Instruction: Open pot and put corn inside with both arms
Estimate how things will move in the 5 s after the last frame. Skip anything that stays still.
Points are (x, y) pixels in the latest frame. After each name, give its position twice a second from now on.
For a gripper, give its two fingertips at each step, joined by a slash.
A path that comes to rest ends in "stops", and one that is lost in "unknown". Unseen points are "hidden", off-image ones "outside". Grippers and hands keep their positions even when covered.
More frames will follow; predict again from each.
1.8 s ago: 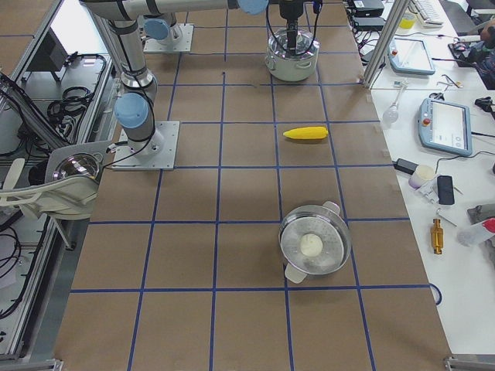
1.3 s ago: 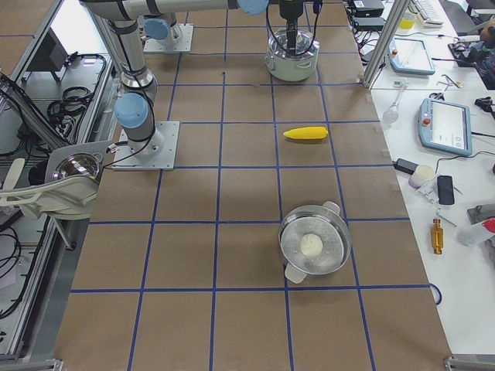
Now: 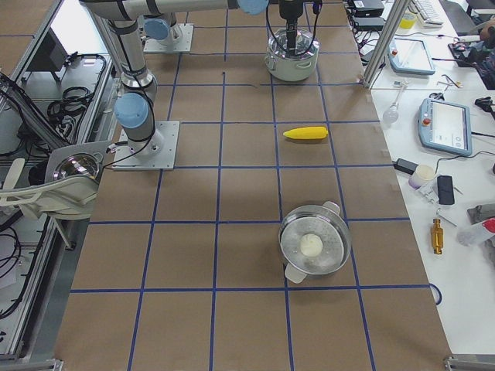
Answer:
glass pot lid: (292, 41) (292, 41) (292, 41) (292, 41) (292, 41) (292, 41) hidden hidden (294, 23) (289, 18) (283, 13)
left gripper: outside outside outside outside outside (294, 38)/(294, 34) (294, 35)/(294, 32) (295, 30)/(295, 27) (295, 21)/(295, 18) (290, 16)/(290, 12) (284, 10)/(284, 7)
right gripper: (292, 55)/(292, 49) (290, 56)/(290, 50) (289, 56)/(289, 51) (290, 57)/(290, 51) (290, 57)/(290, 52) (294, 64)/(294, 58) (309, 90)/(308, 83) (319, 114)/(319, 107) (319, 131)/(318, 124) (316, 134)/(315, 127) (313, 137)/(312, 130)

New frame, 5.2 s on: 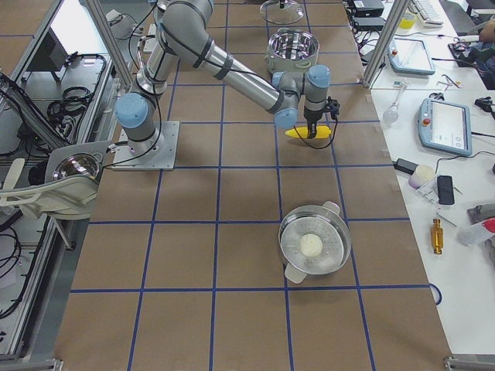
yellow corn cob: (309, 132) (317, 95) (312, 65) (299, 42) (295, 41) (294, 46) (294, 51) stops
glass pot lid: (282, 12) (278, 18) (275, 22) stops
left gripper: (282, 8)/(282, 5) (278, 16)/(278, 13) (276, 19)/(276, 16) (274, 21)/(274, 18) (274, 21)/(274, 17) outside outside outside outside outside outside
right gripper: (312, 138)/(311, 131) (319, 100)/(319, 93) (314, 71)/(314, 64) (300, 47)/(300, 41) (297, 47)/(297, 41) (297, 44)/(297, 38) (298, 41)/(298, 35) (295, 41)/(295, 35) (283, 51)/(283, 45) (272, 60)/(272, 54) (275, 59)/(274, 53)

